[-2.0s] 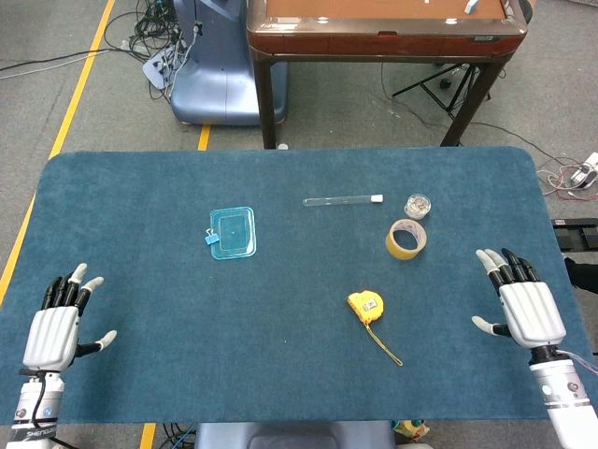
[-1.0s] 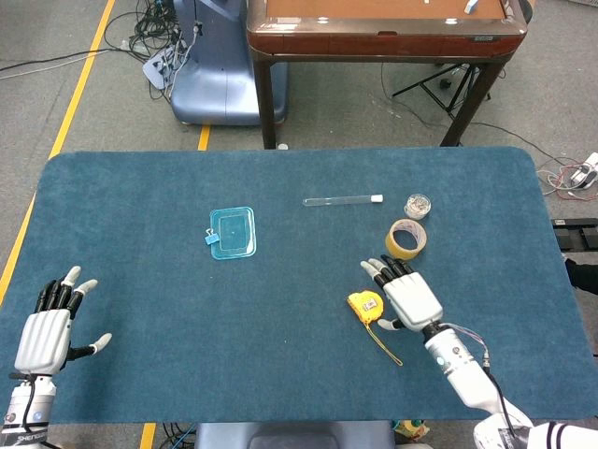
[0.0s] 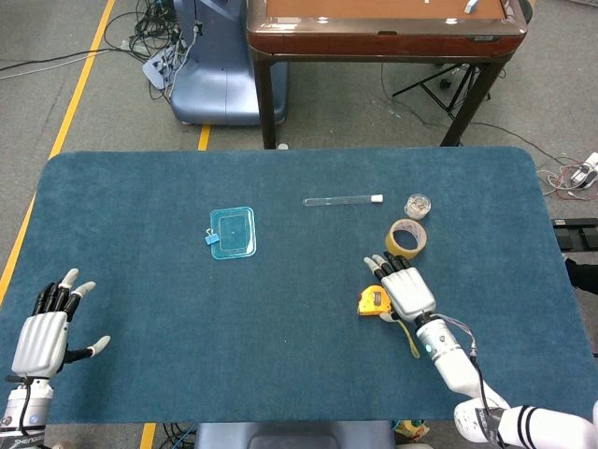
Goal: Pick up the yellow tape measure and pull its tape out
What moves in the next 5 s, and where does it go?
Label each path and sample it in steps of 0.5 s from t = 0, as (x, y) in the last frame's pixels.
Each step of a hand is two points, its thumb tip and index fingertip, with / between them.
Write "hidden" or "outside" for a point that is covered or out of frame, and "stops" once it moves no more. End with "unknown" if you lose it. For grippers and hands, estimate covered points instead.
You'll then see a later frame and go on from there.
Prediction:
yellow tape measure: (375, 301) (376, 301) (377, 301) (377, 303) (373, 304) (343, 289) (302, 284) (274, 280) (262, 277) (255, 276) (250, 276)
left robot hand: (109, 337)/(94, 283) (108, 338)/(93, 285) (107, 337)/(91, 285) (108, 336)/(92, 283) (113, 331)/(97, 278) (137, 311)/(125, 255) (171, 297)/(155, 237) (198, 291)/(181, 230) (219, 292)/(204, 232) (228, 291)/(212, 231) (232, 292)/(217, 233)
right robot hand: (380, 314)/(365, 259) (382, 321)/(364, 269) (380, 321)/(363, 276) (378, 321)/(363, 282) (374, 318)/(363, 286) (342, 304)/(333, 270) (301, 299)/(294, 264) (272, 296)/(267, 260) (260, 293)/(255, 257) (253, 292)/(249, 257) (248, 291)/(245, 258)

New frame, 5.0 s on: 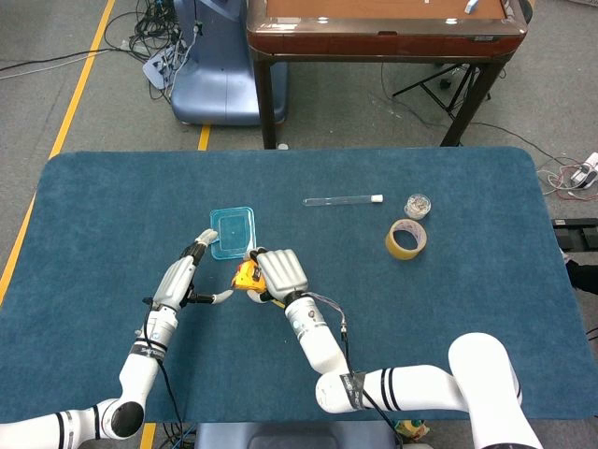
yellow tape measure: (250, 276) (244, 278) (243, 278) (244, 279) (246, 280) (247, 280) (249, 278) (252, 276) (254, 273) (263, 273) (294, 280)
left robot hand: (232, 292)/(217, 233) (233, 290)/(218, 232) (231, 290)/(216, 232) (228, 289)/(211, 230) (221, 285)/(203, 228) (214, 278)/(193, 224) (203, 272)/(188, 227) (196, 268)/(192, 254) (192, 267)/(193, 263) (186, 268)/(189, 265) (169, 265)/(172, 262)
right robot hand: (248, 291)/(245, 258) (241, 292)/(239, 259) (239, 294)/(237, 259) (241, 294)/(238, 259) (244, 295)/(240, 260) (245, 295)/(242, 261) (246, 293)/(243, 259) (249, 291)/(246, 257) (251, 288)/(249, 254) (261, 288)/(257, 254) (292, 295)/(287, 261)

